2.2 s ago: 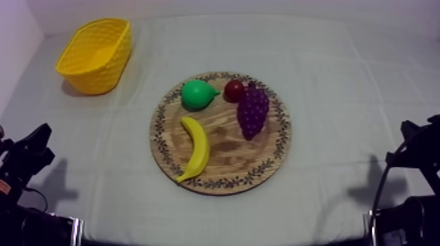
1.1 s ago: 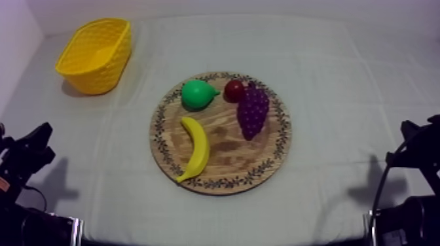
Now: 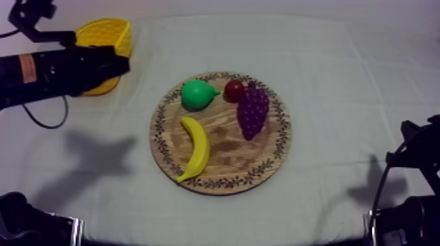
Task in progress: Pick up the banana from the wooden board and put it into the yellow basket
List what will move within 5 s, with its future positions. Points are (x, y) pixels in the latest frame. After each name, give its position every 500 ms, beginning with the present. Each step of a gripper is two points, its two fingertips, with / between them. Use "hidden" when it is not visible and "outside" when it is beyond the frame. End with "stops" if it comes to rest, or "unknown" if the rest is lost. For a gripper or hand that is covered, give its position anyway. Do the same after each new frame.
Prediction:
yellow banana: (197, 149) (197, 149) (197, 149) (197, 149) (197, 149) (197, 149) (198, 149) (200, 148) (194, 132) (150, 57) (94, 20)
robot's left gripper: (130, 68)/(130, 68) (163, 127)/(164, 127) (157, 141)/(159, 141) (151, 144)/(160, 144) (145, 146)/(178, 145) (167, 138)/(200, 139) (189, 140)/(220, 146) (198, 138)/(221, 145) (200, 138)/(216, 144) (154, 45)/(171, 47) (89, 8)/(102, 6)

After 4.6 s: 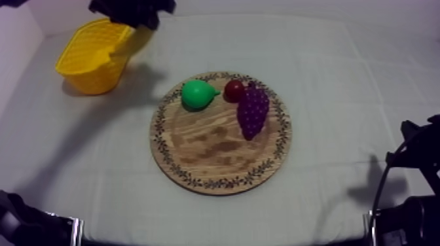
yellow banana: (137, 34) (83, 16) (86, 39) (90, 58) (95, 64) stops
robot's left gripper: (138, 28)/(155, 30) (84, 12)/(97, 11) (90, 43)/(102, 41) (92, 52)/(105, 51) (90, 55)/(106, 54) (91, 49)/(92, 49) (65, 69)/(65, 69) (55, 120)/(55, 120) (49, 137)/(49, 137) (50, 131)/(51, 131) (49, 128)/(49, 128)

